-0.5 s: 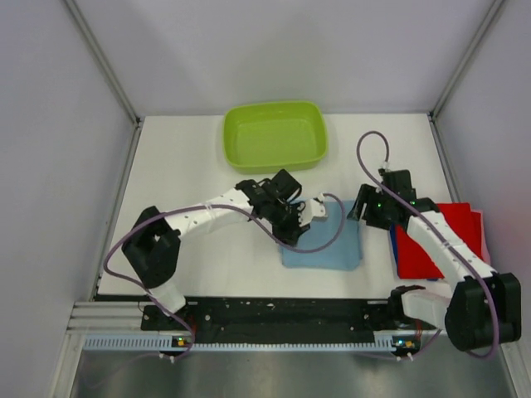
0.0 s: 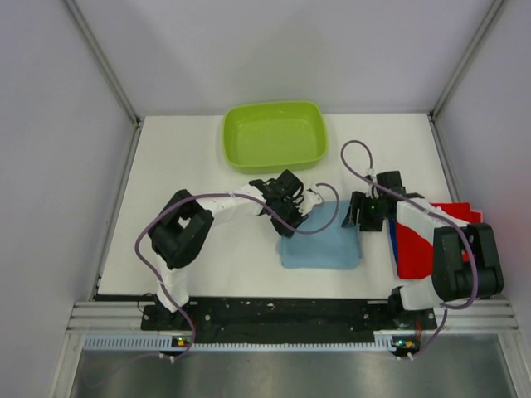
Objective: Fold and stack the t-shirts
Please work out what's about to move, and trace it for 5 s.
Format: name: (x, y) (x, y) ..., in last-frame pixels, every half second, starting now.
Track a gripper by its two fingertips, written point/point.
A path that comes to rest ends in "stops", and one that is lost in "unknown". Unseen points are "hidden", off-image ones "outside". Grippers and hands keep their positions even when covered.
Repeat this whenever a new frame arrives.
light blue folded t-shirt: (321, 235) (329, 231) (338, 226) (357, 230) (381, 235) (405, 240) (424, 243) (435, 243) (443, 243) stops
robot's left gripper: (290, 234)/(291, 236) (289, 233)/(291, 236) (264, 197)/(279, 217) (251, 182)/(267, 203) (250, 183)/(266, 204) (250, 183)/(266, 204) (251, 183)/(267, 204) (251, 183)/(267, 204) (252, 184)/(268, 204) (251, 184)/(267, 205) (249, 186)/(264, 207)
robot's right gripper: (343, 225)/(358, 229) (346, 228)/(347, 228) (365, 216)/(365, 216) (377, 214)/(378, 214) (413, 223)/(414, 223) (441, 218)/(441, 217) (461, 219)/(461, 218) (464, 221)/(465, 220) (469, 227)/(472, 226) (489, 214)/(501, 218) (457, 190)/(474, 207)

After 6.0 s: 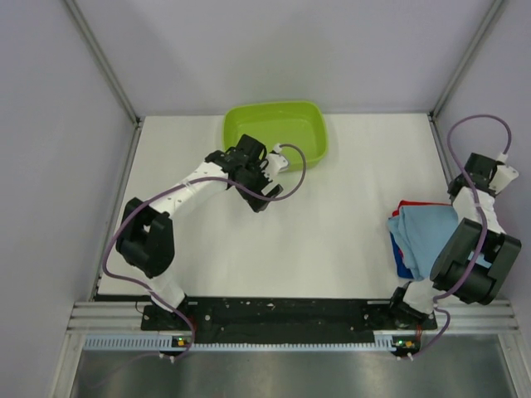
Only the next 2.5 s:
robot's left gripper: (249, 188)/(264, 208) (249, 187)/(264, 208) (222, 175)/(241, 195) (175, 200)/(202, 207) (176, 198)/(203, 200) (176, 198)/(203, 200)
robot's right gripper: (471, 208)/(471, 208) (462, 197)/(479, 209) (401, 146)/(435, 148) (346, 190)/(372, 181) stops

